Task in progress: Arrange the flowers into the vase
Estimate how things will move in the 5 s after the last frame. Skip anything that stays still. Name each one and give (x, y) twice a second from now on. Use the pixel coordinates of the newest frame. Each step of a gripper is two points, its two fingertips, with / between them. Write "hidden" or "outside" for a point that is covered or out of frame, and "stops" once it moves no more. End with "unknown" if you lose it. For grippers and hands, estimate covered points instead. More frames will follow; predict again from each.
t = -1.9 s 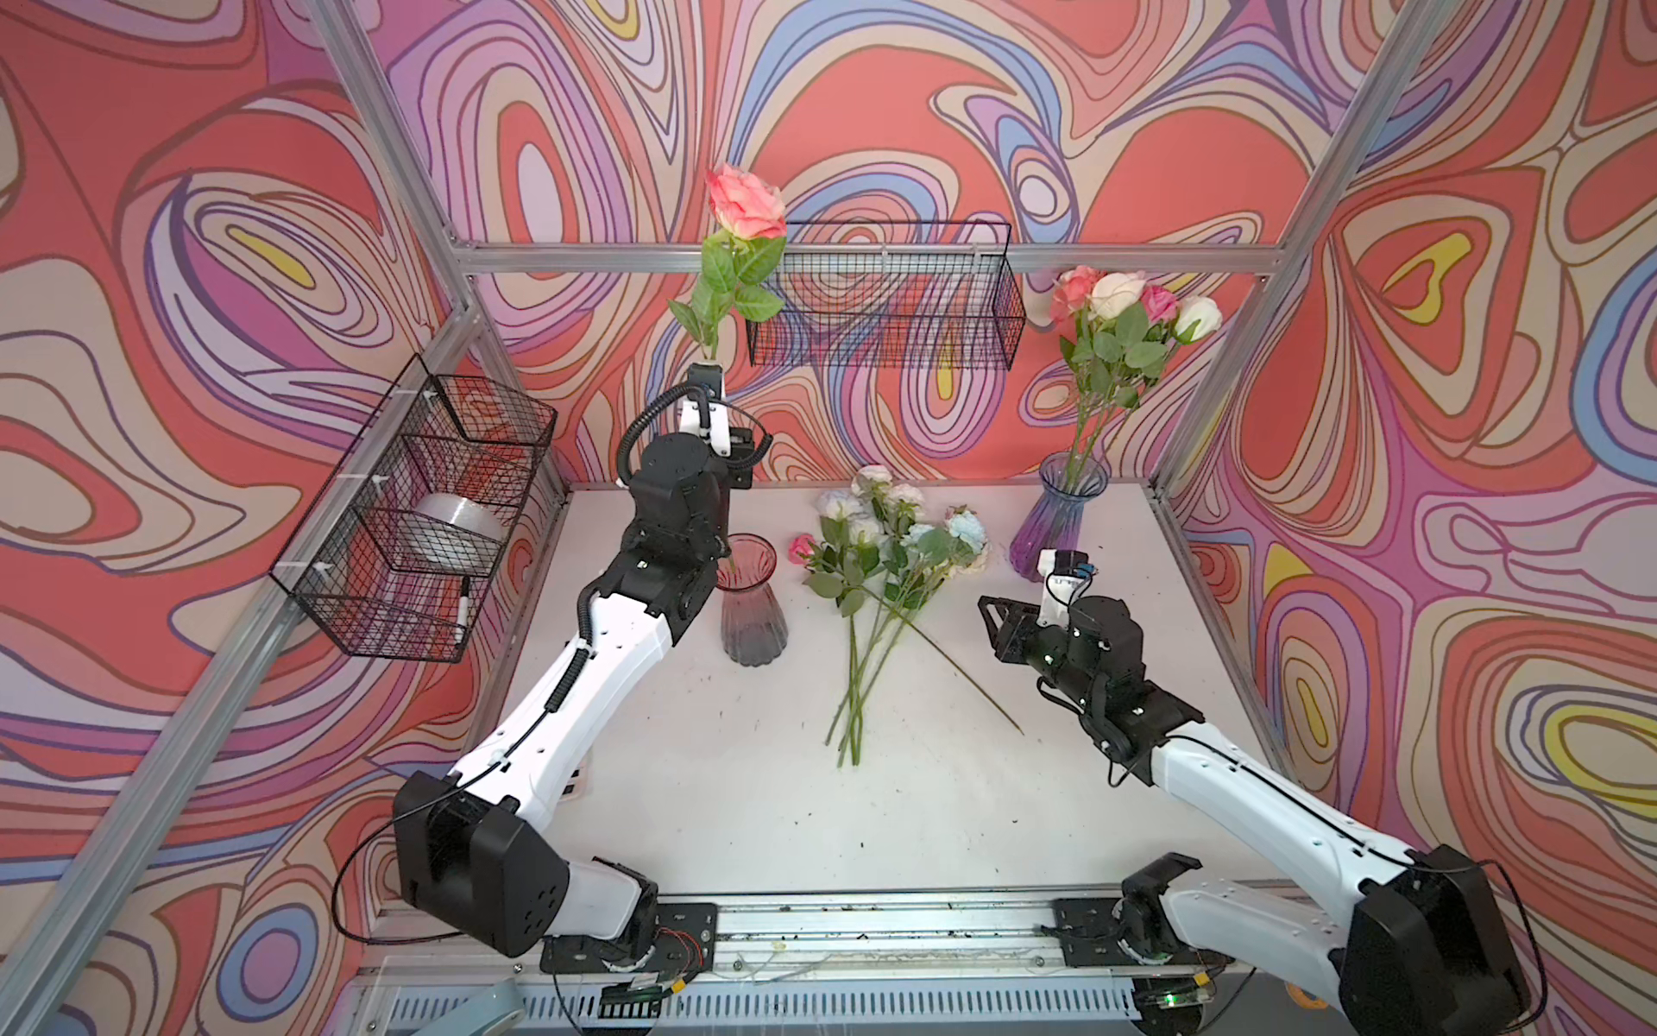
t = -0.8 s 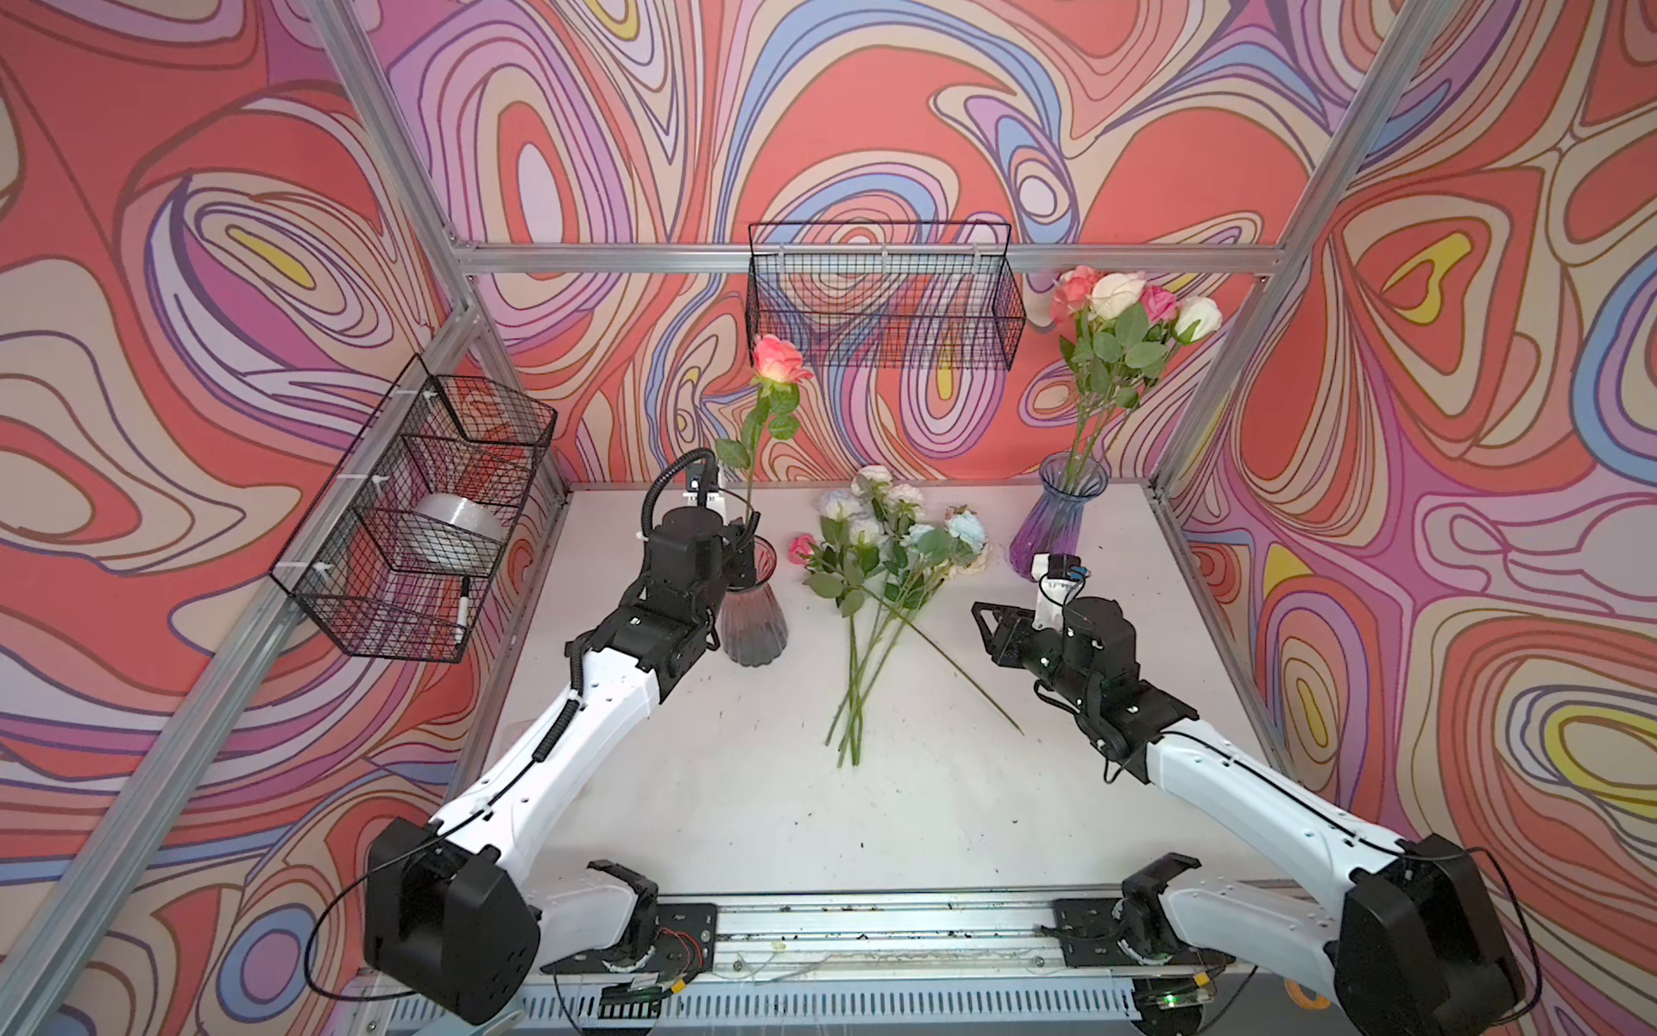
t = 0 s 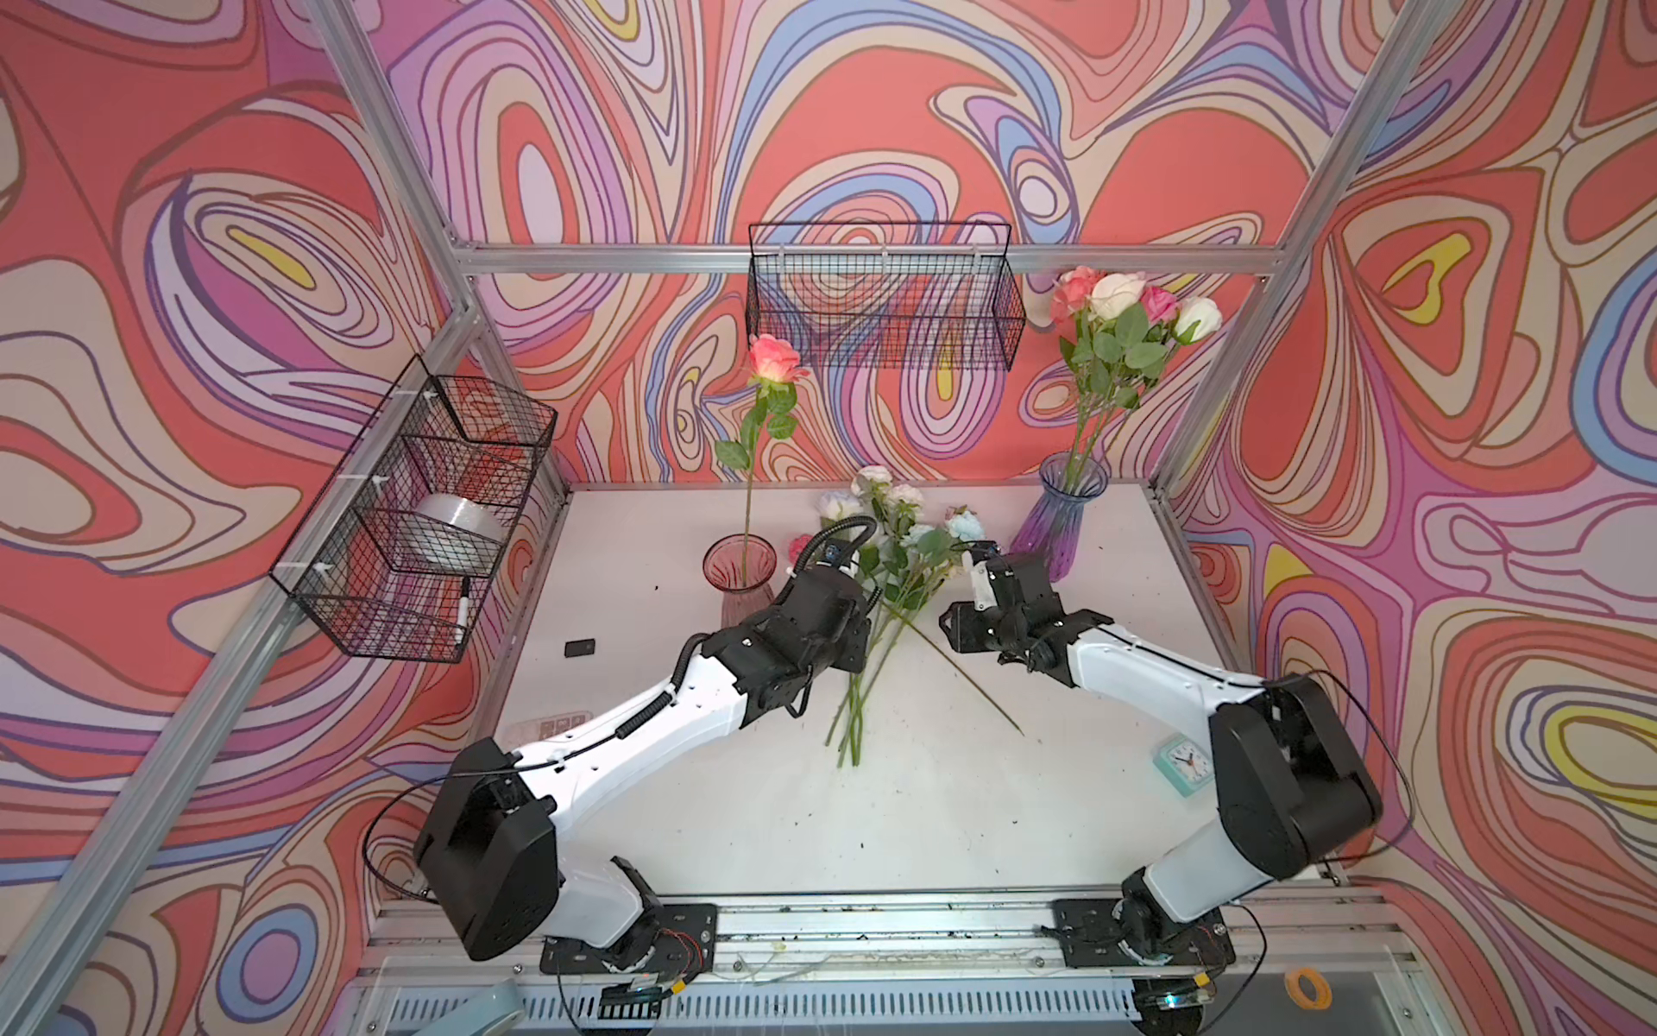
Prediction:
pink rose: (880, 611) (890, 604) (884, 582) (878, 555) (878, 552) (883, 518) (746, 298) (686, 324) (668, 292) (677, 370) (706, 457)
robot's left gripper: (842, 615)/(865, 620) (823, 614)/(851, 620) (812, 610)/(844, 616) (852, 605)/(893, 609) (908, 602)/(916, 603) (916, 591)/(917, 591) (802, 438)/(804, 438) (710, 436)/(712, 436) (703, 404)/(705, 405) (718, 474)/(719, 474) (708, 523)/(731, 520)
robot's right gripper: (942, 621)/(963, 621) (939, 667)/(946, 666) (924, 647)/(924, 647) (918, 657)/(918, 657) (917, 664)/(917, 664) (911, 664)/(921, 658) (931, 649)/(949, 644) stops

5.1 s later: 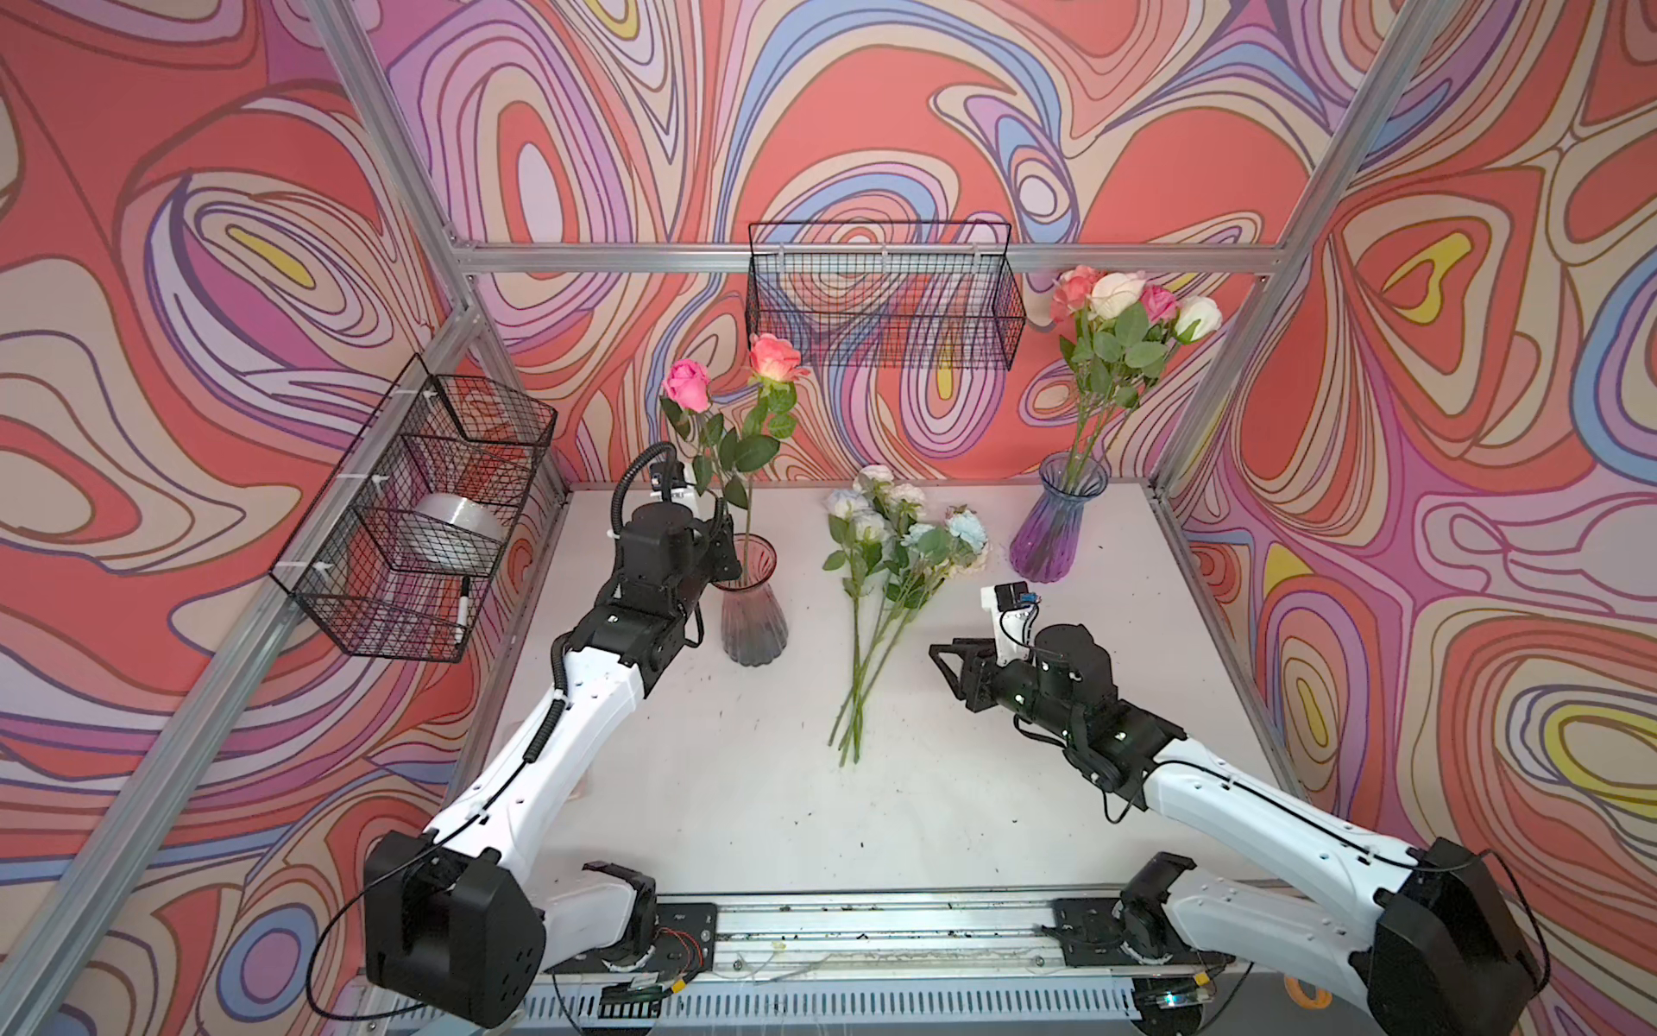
white rose: (865, 575) (865, 575) (865, 575) (866, 575) (866, 570) (864, 548) (862, 506) (850, 417) (829, 376) (774, 425) (694, 513)
robot's left gripper: (704, 522)/(730, 519) (668, 526)/(709, 522) (693, 656)/(723, 649) (693, 697)/(720, 686) (701, 696)/(729, 684) (744, 669)/(769, 662) (719, 641)/(748, 637) (666, 699)/(695, 683) stops
robot's right gripper: (931, 649)/(950, 645) (925, 630)/(931, 630) (860, 618)/(870, 619) (852, 614)/(852, 614) (856, 595)/(856, 595) (868, 565)/(868, 565) (860, 556)/(860, 556) (829, 445)/(829, 445) (815, 400)/(815, 400) (758, 469)/(758, 469) (719, 537)/(730, 527)

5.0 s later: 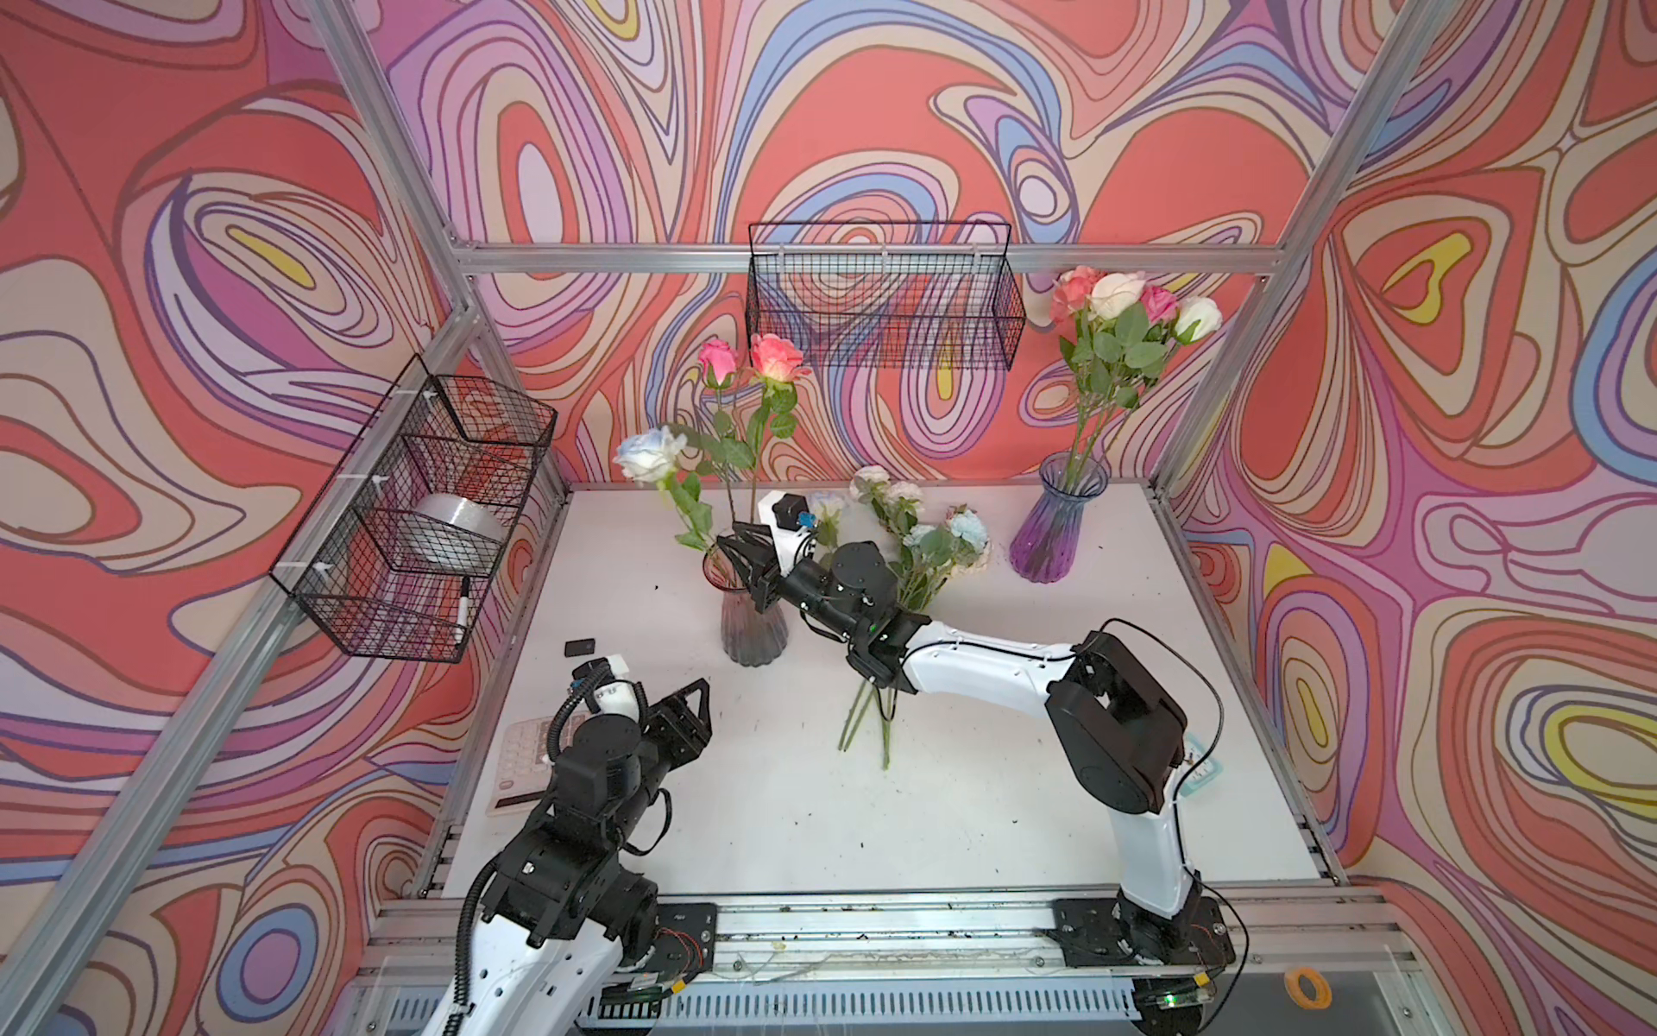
white rose: (694, 513) (663, 531) stops
bluish-white rose: (847, 601) (847, 601) (847, 601) (847, 601) (847, 601) (847, 601) (836, 603) (828, 593) (841, 531) (867, 484) (840, 402)
robot's left gripper: (672, 701)/(704, 684) (672, 700)/(706, 683) (722, 712)/(751, 700) (740, 728)/(766, 716) (713, 721)/(746, 709) (709, 719)/(743, 707) (708, 720)/(742, 708) (706, 721)/(741, 709) (701, 716)/(736, 704) (682, 699)/(716, 685) (656, 694)/(691, 675)
robot's right gripper: (719, 537)/(730, 527) (748, 524)/(762, 512) (846, 552)/(859, 547) (837, 608)/(850, 604) (847, 613)/(860, 611) (852, 616)/(861, 615) (847, 615)/(847, 615) (834, 605)/(834, 605) (850, 573)/(850, 573) (869, 552)/(869, 552) (847, 431)/(847, 431)

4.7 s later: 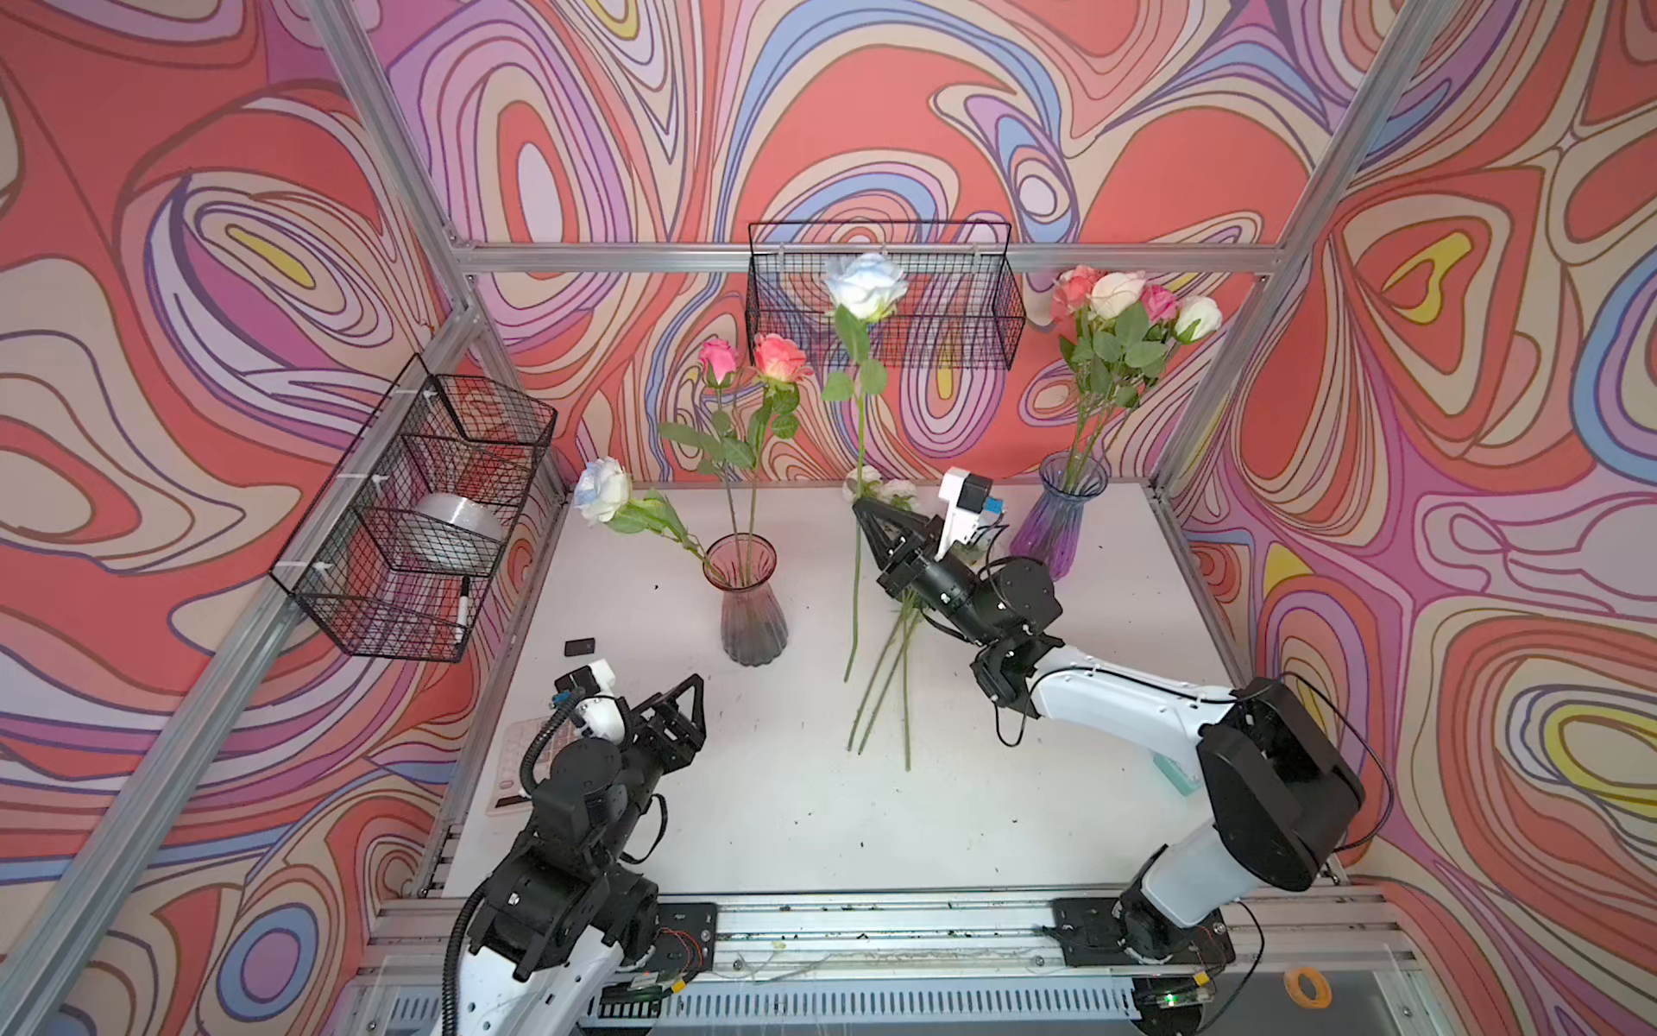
bluish-white rose: (857, 420) (825, 387) (794, 354) (759, 361) (773, 469) (782, 482) (808, 474) stops
robot's left gripper: (664, 695)/(698, 679) (655, 690)/(691, 671) (662, 685)/(697, 667) (690, 699)/(716, 677) (688, 686)/(719, 664) (692, 684)/(725, 662) (697, 676)/(731, 654) (705, 671)/(739, 651) (702, 645)/(738, 627) (739, 677)/(769, 662) (746, 704)/(775, 690)
robot's right gripper: (858, 502)/(858, 502) (824, 415)/(824, 415) (800, 387)/(800, 387) (760, 444)/(760, 444) (726, 500)/(736, 491) (738, 483)/(756, 474) (743, 504)/(779, 489) (759, 500)/(803, 480) (810, 547)/(851, 524) (891, 624)/(900, 620) (904, 627)/(908, 627)

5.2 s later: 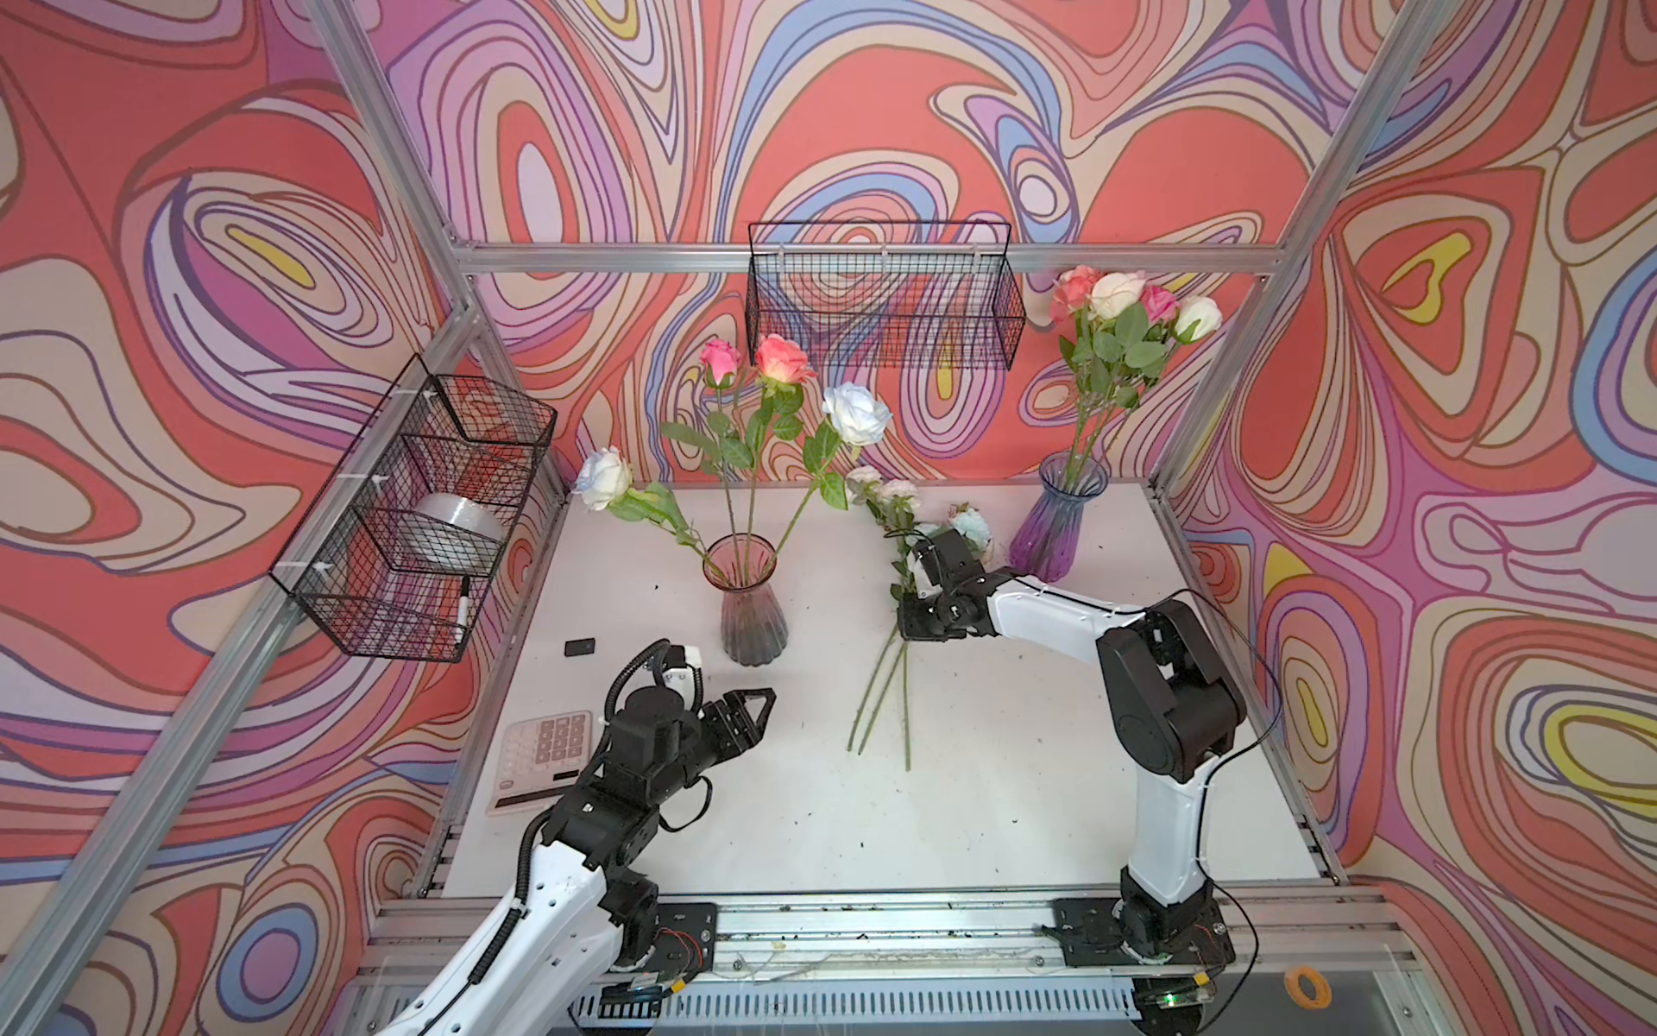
white multi-bloom peony stem: (896, 580) (896, 582) (875, 594) (860, 607) (862, 604) (867, 596) (944, 515) (1001, 421) (897, 293) (799, 273) (755, 338)
robot's left gripper: (741, 709)/(771, 695) (739, 713)/(770, 699) (736, 707)/(768, 693) (737, 707)/(769, 693) (736, 706)/(769, 692) (735, 703)/(768, 688) (717, 686)/(752, 671) (685, 671)/(719, 655) (625, 692)/(664, 662) stops
robot's right gripper: (901, 626)/(906, 626) (903, 623)/(903, 623) (902, 598)/(902, 598) (885, 641)/(895, 642) (862, 625)/(871, 624) (870, 620)/(870, 620) (925, 625)/(925, 625) (975, 529)/(975, 529) (839, 447)/(839, 447) (764, 401)/(764, 401) (733, 427)/(733, 427)

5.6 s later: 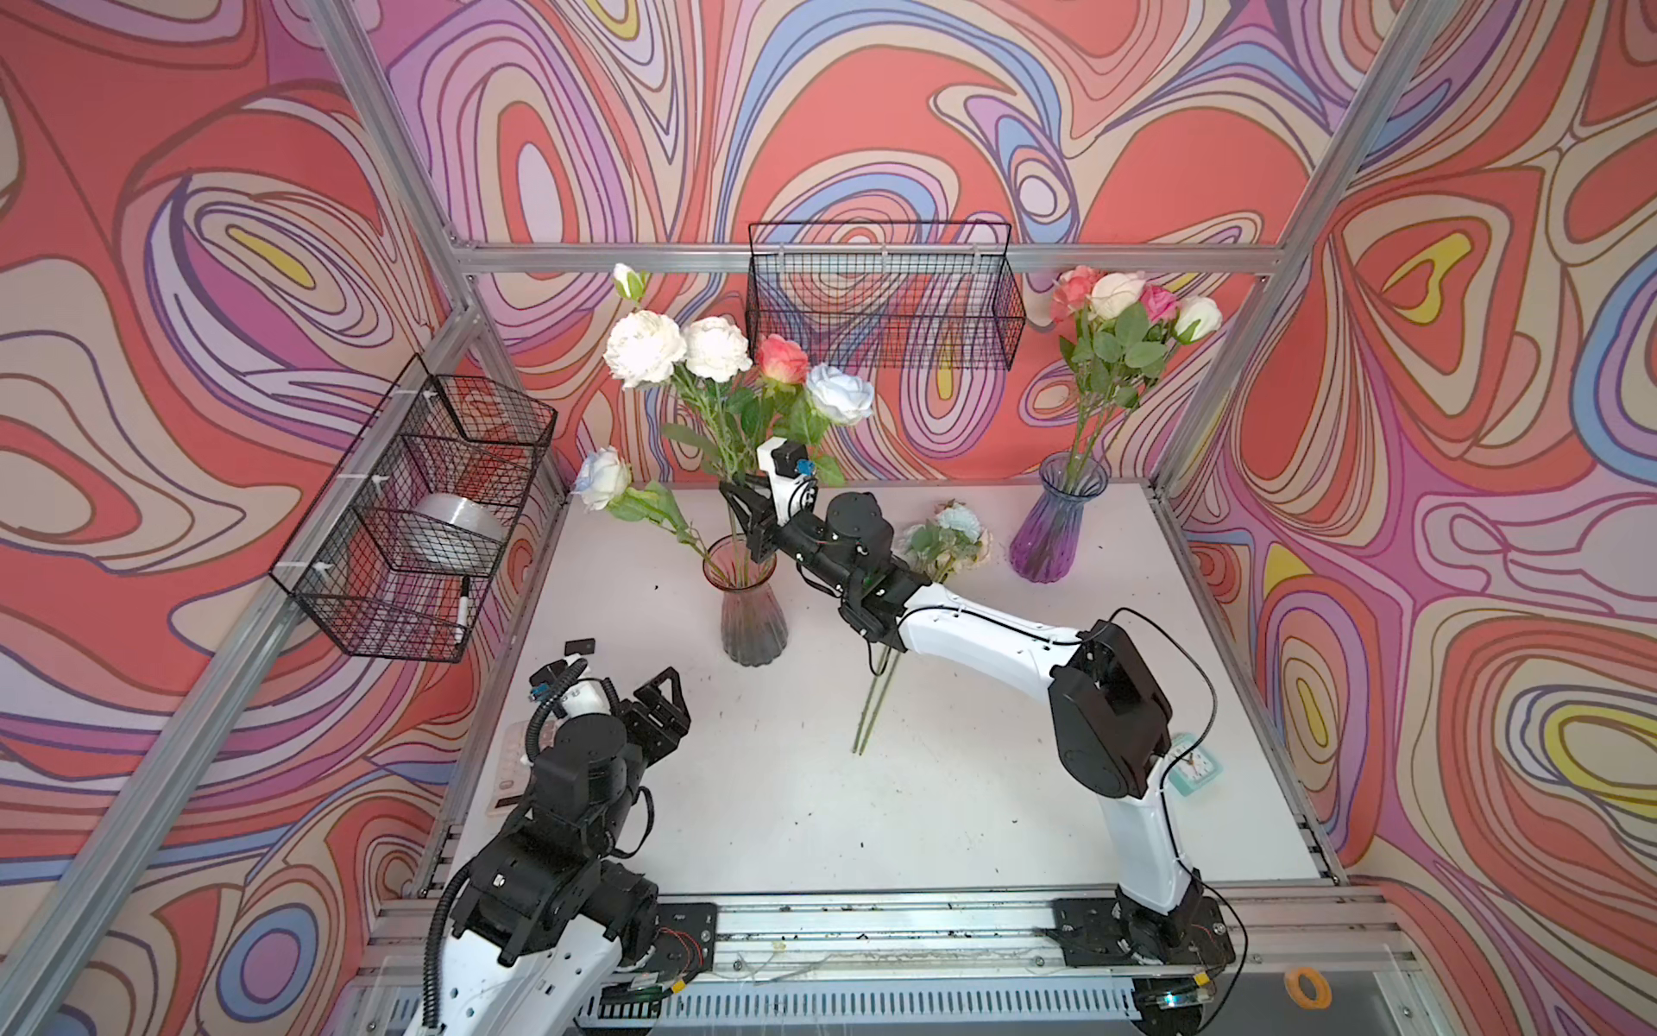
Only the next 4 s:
light blue flower: (914, 598) (914, 598) (914, 598) (914, 598) (914, 598) (914, 598) (914, 598) (890, 595) (876, 607)
peach flower stem: (916, 611) (916, 611) (916, 611) (916, 611) (916, 611) (916, 611) (919, 611) (941, 614) (958, 630)
robot's left gripper: (632, 700)/(673, 672) (637, 698)/(678, 670) (652, 688)/(692, 662) (689, 674)/(728, 654) (726, 689)/(759, 670) (748, 717)/(777, 698) (758, 723)/(786, 705) (793, 708)/(822, 695) (849, 677)/(876, 671)
robot's right gripper: (722, 483)/(730, 477) (716, 499)/(730, 489) (724, 497)/(740, 482) (834, 604)/(843, 598) (925, 607)/(935, 608) (912, 600)/(922, 604) (910, 634)/(914, 636) (936, 643)/(936, 643) (959, 653)/(959, 653)

